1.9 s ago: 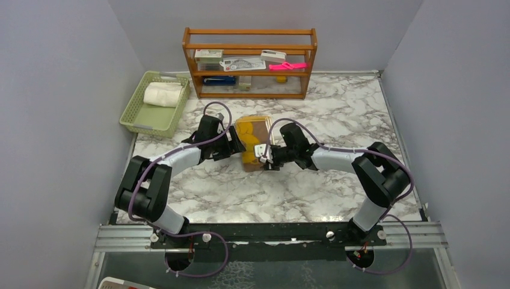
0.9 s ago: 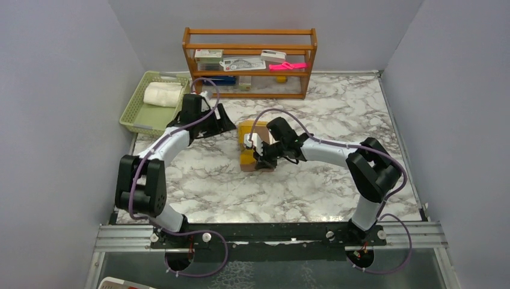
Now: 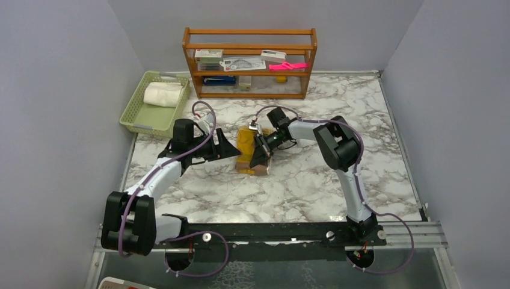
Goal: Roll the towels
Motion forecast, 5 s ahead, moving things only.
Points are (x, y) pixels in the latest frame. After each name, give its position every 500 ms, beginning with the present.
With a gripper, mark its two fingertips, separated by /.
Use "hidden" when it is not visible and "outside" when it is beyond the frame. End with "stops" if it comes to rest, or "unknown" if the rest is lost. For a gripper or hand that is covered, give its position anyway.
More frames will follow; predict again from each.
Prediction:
yellow and brown towel: (254, 152) (254, 151) (267, 139) (269, 138) (269, 138) (270, 137) (271, 138) (263, 151) stops
robot's left gripper: (230, 154)/(240, 152) (246, 162)/(255, 159) (245, 152)/(254, 148) (239, 158)/(248, 152) (232, 155)/(242, 150) (229, 158)/(240, 152) (225, 157)/(236, 152) (225, 150)/(236, 146) (230, 148)/(240, 145) (245, 156)/(253, 155) (252, 163)/(261, 161)
robot's right gripper: (250, 167)/(250, 167) (249, 166)/(249, 166) (252, 151)/(263, 150) (261, 136)/(274, 123) (253, 112)/(270, 95) (259, 164)/(269, 144) (262, 161)/(265, 154) (255, 165)/(256, 164) (251, 168)/(252, 167) (255, 169)/(255, 169) (254, 170)/(255, 170)

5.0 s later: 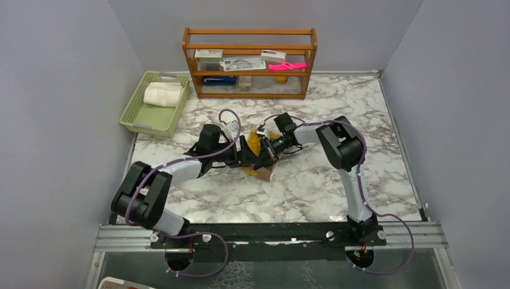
yellow and brown towel: (262, 155) (265, 153) (275, 148) (280, 146) (278, 150) (267, 162) (265, 170) stops
robot's left gripper: (252, 163)/(261, 161) (252, 158)/(261, 154) (248, 163)/(257, 158) (241, 162)/(251, 156) (223, 157)/(234, 151) (219, 156)/(231, 150) (227, 145)/(235, 143) (258, 162)/(259, 162) (260, 169)/(260, 169) (258, 180)/(258, 180) (259, 180)/(259, 180)
robot's right gripper: (254, 170)/(255, 170) (254, 162)/(260, 165) (266, 155)/(277, 153) (259, 166)/(268, 155) (264, 169)/(271, 161) (262, 176)/(262, 175) (256, 189)/(256, 189) (259, 193)/(259, 193) (260, 192)/(261, 193) (261, 187)/(261, 187) (261, 183)/(262, 183)

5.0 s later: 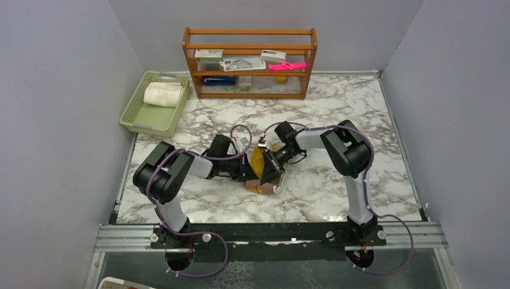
robot's left gripper: (259, 180)/(259, 180) (255, 173)/(255, 173) (255, 157)/(255, 157) (256, 173)/(256, 173) (265, 179)/(265, 179) stops
robot's right gripper: (261, 183)/(261, 183) (266, 182)/(266, 182) (266, 181)/(266, 182) (266, 181)/(266, 182) (266, 182)/(266, 182) (266, 182)/(266, 182) (266, 182)/(266, 182) (266, 181)/(268, 182) (271, 165)/(275, 164) (267, 186)/(267, 186) (273, 187)/(273, 187)

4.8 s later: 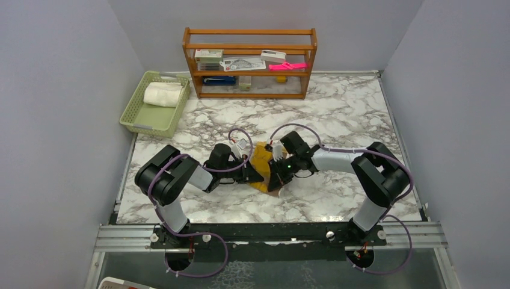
robot's left gripper: (263, 180)/(263, 180) (263, 179)/(263, 179) (263, 179)/(263, 179) (263, 179)/(263, 179) (263, 179)/(263, 179) (263, 180)/(263, 180) (263, 180)/(263, 180) (264, 179)/(264, 179) (264, 179)/(264, 179) (252, 172)/(254, 171) (236, 158)/(243, 155)
robot's right gripper: (270, 189)/(270, 188) (276, 186)/(277, 186) (267, 179)/(275, 169) (271, 188)/(278, 176) (271, 190)/(277, 177) (261, 191)/(266, 177) (265, 196)/(269, 184) (266, 191)/(271, 180) (267, 187)/(269, 182) (262, 188)/(263, 187) (261, 185)/(262, 184)

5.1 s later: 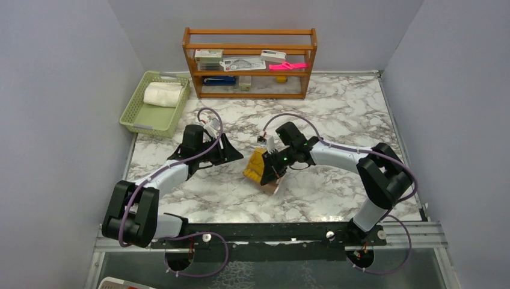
robot's left gripper: (236, 158)/(243, 155) (240, 158)/(247, 157) (255, 162)/(261, 161) (260, 171)/(265, 170) (256, 171)/(261, 170) (258, 168)/(263, 167) (258, 169)/(263, 167) (258, 168)/(262, 166) (239, 152)/(246, 149) (231, 153)/(239, 151) (232, 154)/(240, 151)
robot's right gripper: (261, 183)/(262, 182) (262, 181)/(262, 181) (265, 178)/(266, 179) (264, 176)/(265, 177) (269, 165)/(276, 165) (261, 172)/(269, 162) (262, 183)/(268, 174) (266, 184)/(270, 177) (264, 181)/(265, 180) (261, 183)/(261, 183) (264, 181)/(265, 181)

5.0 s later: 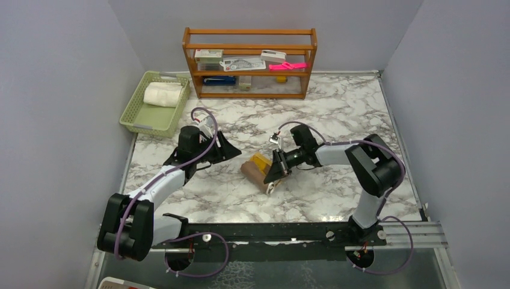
yellow and brown towel: (263, 173) (263, 176) (265, 174) (266, 172) (267, 170) (266, 169) (264, 168) (260, 165) (256, 164) (257, 163) (254, 167)
robot's left gripper: (233, 154)/(241, 151) (248, 161)/(256, 160) (260, 166)/(267, 164) (261, 164)/(268, 163) (262, 164)/(268, 162) (262, 164)/(268, 162) (262, 164)/(268, 161) (244, 160)/(251, 155) (233, 171)/(241, 165) (242, 169)/(251, 162) (248, 169)/(257, 161)
robot's right gripper: (265, 182)/(265, 182) (271, 184)/(271, 184) (271, 182)/(271, 183) (271, 172)/(275, 174) (275, 160)/(283, 154) (262, 180)/(267, 169) (264, 183)/(270, 173) (262, 175)/(264, 171) (258, 173)/(260, 171) (259, 166)/(261, 166) (258, 167)/(259, 167)

